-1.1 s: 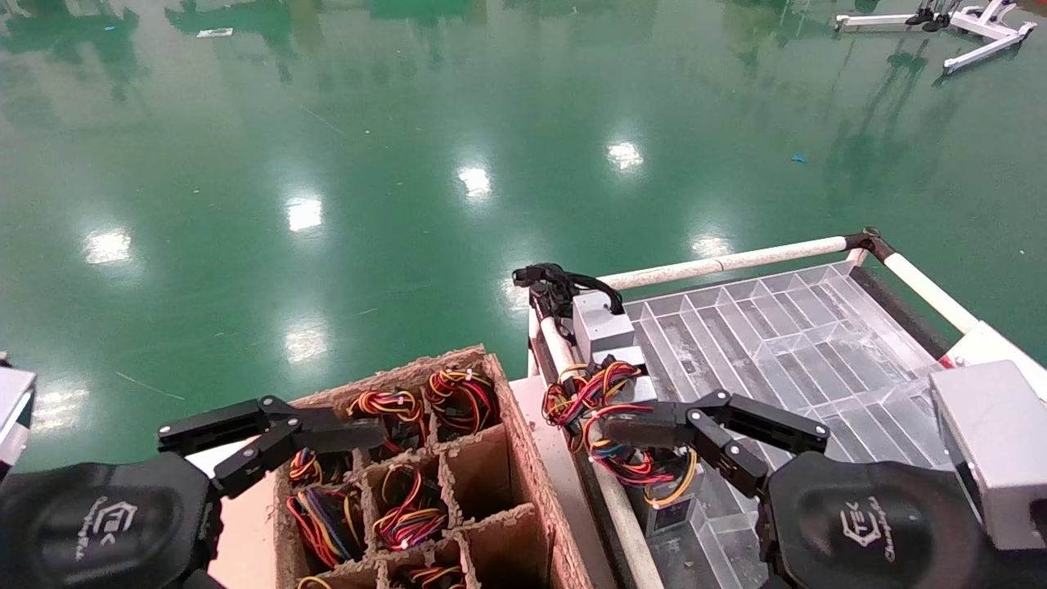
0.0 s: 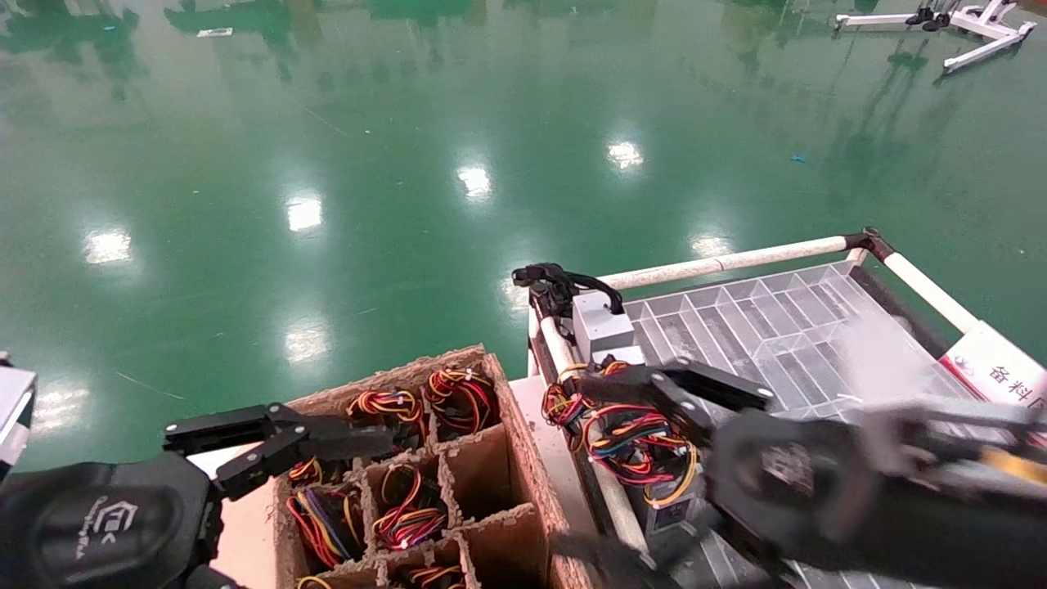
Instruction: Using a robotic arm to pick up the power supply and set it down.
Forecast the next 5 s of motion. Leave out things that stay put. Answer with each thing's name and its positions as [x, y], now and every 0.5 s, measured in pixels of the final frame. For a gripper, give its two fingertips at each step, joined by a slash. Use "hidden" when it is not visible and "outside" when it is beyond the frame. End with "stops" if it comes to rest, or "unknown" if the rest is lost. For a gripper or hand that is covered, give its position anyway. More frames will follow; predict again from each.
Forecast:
grey power supply with coloured cables: [463, 412] [463, 412] [463, 412] [463, 412] [462, 413] [461, 403] [512, 355] [639, 274] [778, 317] [802, 441] [736, 518]
robot's left gripper: outside/[384, 438] [399, 558]/[399, 465] [406, 521]/[406, 495] [407, 512]/[407, 503] [407, 512]/[407, 503] [407, 512]/[407, 503] [407, 520]/[406, 496] [401, 553]/[400, 468] outside/[385, 439] outside/[376, 429] outside/[375, 428]
robot's right gripper: [559, 541]/[575, 424] [475, 473]/[493, 389] [460, 431]/[470, 361] [454, 419]/[461, 366] [460, 412]/[464, 388] [461, 385]/[462, 378] [474, 289]/[476, 283] [607, 171]/[609, 164] [826, 193]/[829, 185] [835, 361]/[836, 354] [761, 462]/[761, 455]

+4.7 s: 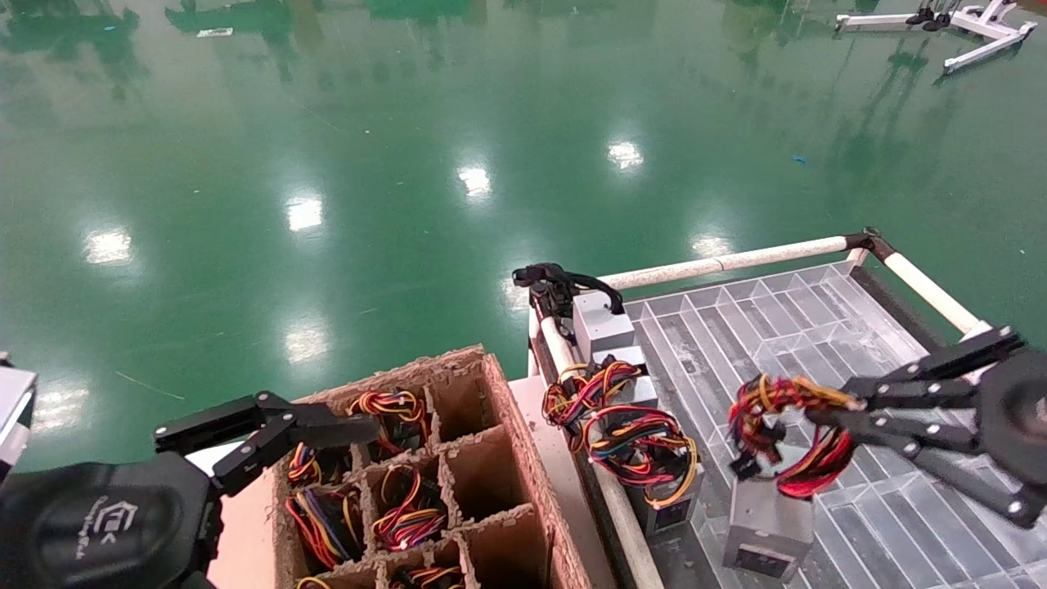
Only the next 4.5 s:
grey power supply with coloured cables: [779, 491] [707, 537] [682, 561] [688, 564] [705, 561] stops
robot's right gripper: [806, 413]/[807, 406] [736, 485]/[736, 478] [696, 536]/[695, 528] [710, 540]/[709, 533] [733, 534]/[732, 526] [729, 543]/[728, 517] [702, 563]/[699, 490] [681, 587]/[676, 475] outside/[652, 471] outside/[630, 470]

